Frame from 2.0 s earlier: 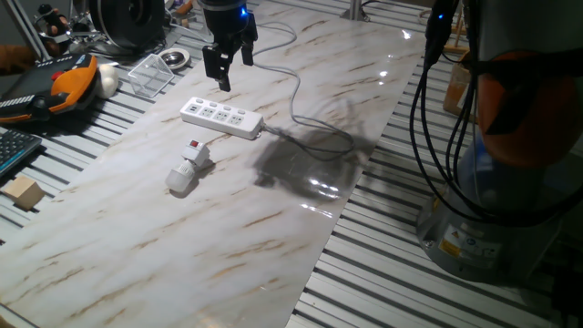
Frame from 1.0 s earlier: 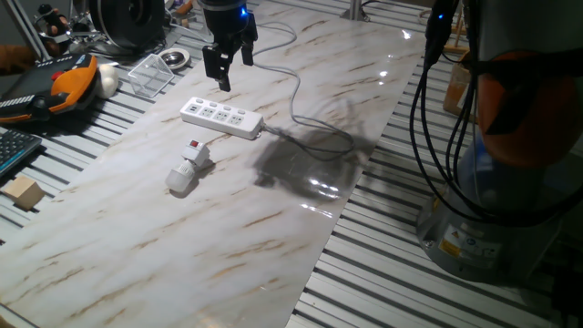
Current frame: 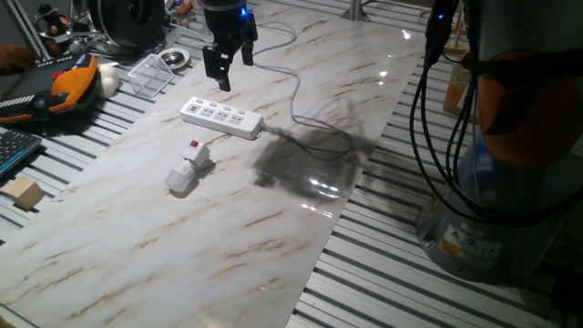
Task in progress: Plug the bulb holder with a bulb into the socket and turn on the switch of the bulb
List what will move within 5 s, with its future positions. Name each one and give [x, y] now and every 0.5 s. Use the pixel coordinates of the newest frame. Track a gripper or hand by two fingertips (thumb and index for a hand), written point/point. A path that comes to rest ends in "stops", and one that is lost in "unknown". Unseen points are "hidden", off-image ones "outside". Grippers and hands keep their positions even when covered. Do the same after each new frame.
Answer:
gripper: [226, 87]/[248, 64] [232, 87]/[244, 71] [238, 84]/[242, 76] [240, 80]/[240, 80] [240, 80]/[240, 80] [240, 80]/[240, 80] [239, 81]/[239, 81] [220, 88]/[223, 87] [192, 118]/[206, 115] [184, 126]/[207, 122] [184, 125]/[207, 123]

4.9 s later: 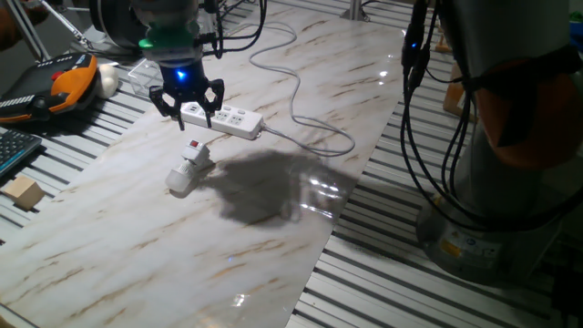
gripper: [184, 125]/[207, 123] [183, 124]/[208, 124] [173, 130]/[204, 134] [170, 137]/[197, 145] [174, 134]/[199, 146] [176, 138]/[201, 149] [185, 143]/[209, 154] [183, 146]/[207, 157] [185, 147]/[203, 156] stops

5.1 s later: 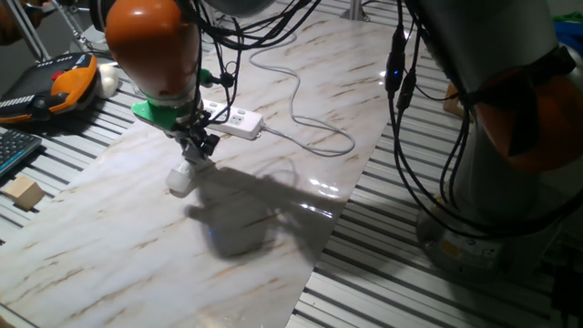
white bulb holder with bulb: [188, 166] [191, 162] [194, 148] [206, 132] [217, 121] [221, 118] [221, 117] stops
gripper: [186, 146]/[203, 154] [190, 145]/[206, 151] [193, 132]/[209, 137] [203, 118]/[219, 122] [213, 108]/[229, 112] [218, 104]/[235, 107] [217, 106]/[234, 109] [218, 105]/[234, 108] [220, 95]/[236, 98] [220, 97]/[235, 101] [220, 101]/[235, 105]

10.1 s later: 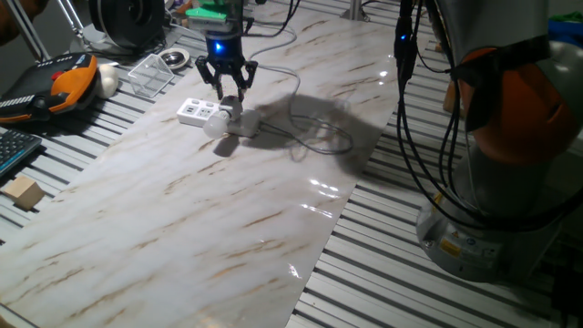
gripper: [221, 97]/[239, 100] [229, 94]/[235, 95] [231, 96]/[231, 96] [232, 97]/[232, 97] [233, 98]/[233, 98] [233, 99]/[233, 99] [233, 99]/[233, 99] [232, 98]/[232, 98] stops

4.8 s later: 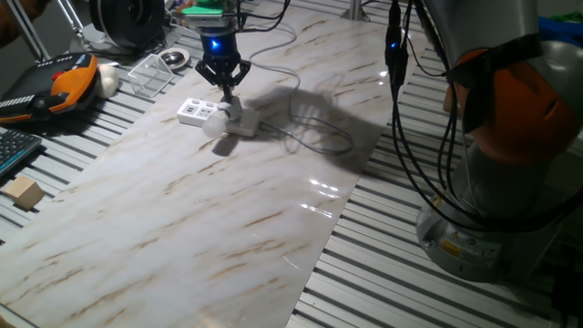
human hand: outside outside outside [111, 80]/[129, 80] [180, 92]/[198, 93] [207, 98]/[224, 97] [205, 99]/[226, 97] [204, 101]/[229, 97] [167, 104]/[188, 98] [50, 121]/[64, 128] outside

